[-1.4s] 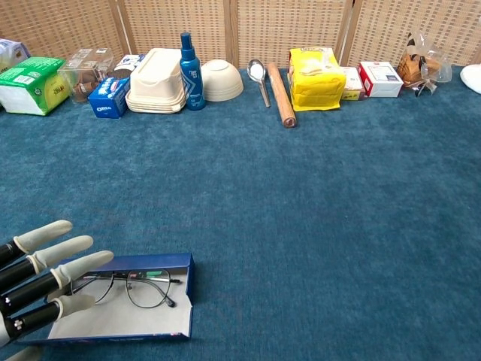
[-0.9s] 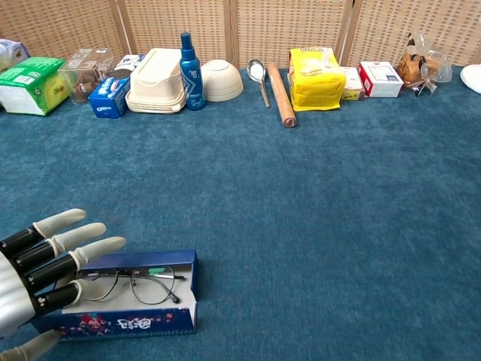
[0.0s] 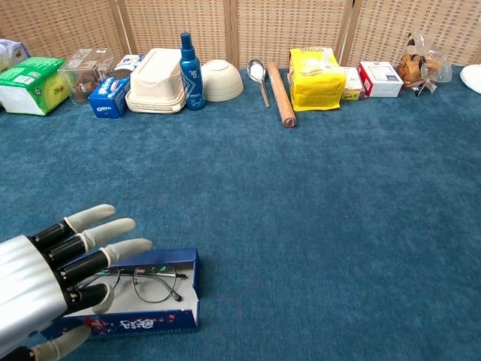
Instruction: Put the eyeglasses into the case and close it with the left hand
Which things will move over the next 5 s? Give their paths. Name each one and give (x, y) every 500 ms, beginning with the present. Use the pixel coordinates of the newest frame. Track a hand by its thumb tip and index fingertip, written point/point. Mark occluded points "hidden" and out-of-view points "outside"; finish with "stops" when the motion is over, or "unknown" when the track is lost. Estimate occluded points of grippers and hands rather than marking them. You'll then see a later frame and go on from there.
blue patterned eyeglass case: (123, 293) (130, 287) (116, 287) (97, 280) (93, 262) (88, 252) (87, 243) (90, 234) (94, 227) stops
round wire-frame eyeglasses: (132, 283) (136, 277) (131, 277) (113, 276) (105, 264) (102, 252) hidden hidden hidden hidden hidden
left five-fingered robot hand: (88, 330)/(99, 310) (86, 328)/(86, 315) (61, 315)/(64, 303) (36, 299)/(39, 287) (42, 274)/(43, 265) (49, 257)/(49, 247) (54, 240)/(55, 227) (61, 224)/(65, 210) (69, 215)/(76, 182) (67, 206)/(76, 143) (60, 184)/(68, 121)

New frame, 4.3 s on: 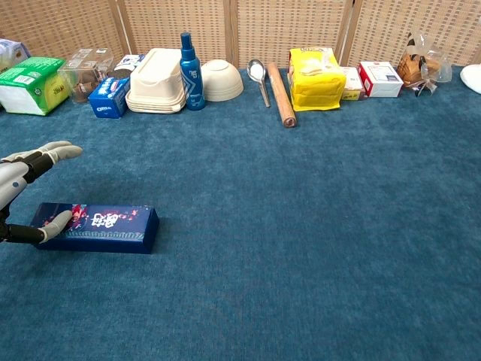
blue patterned eyeglass case: (93, 228) (93, 229) (92, 229) (92, 229) (92, 229) (87, 229) (115, 186) (159, 177) (166, 174) stops
left five-fingered robot hand: (69, 214)/(80, 151) (63, 193)/(72, 130) (42, 201)/(58, 135) (42, 248)/(72, 181) (74, 253)/(99, 200) (85, 243)/(92, 205) (112, 199)/(117, 163) (159, 188)/(160, 156) (142, 162)/(158, 108) (34, 134)/(48, 64) outside

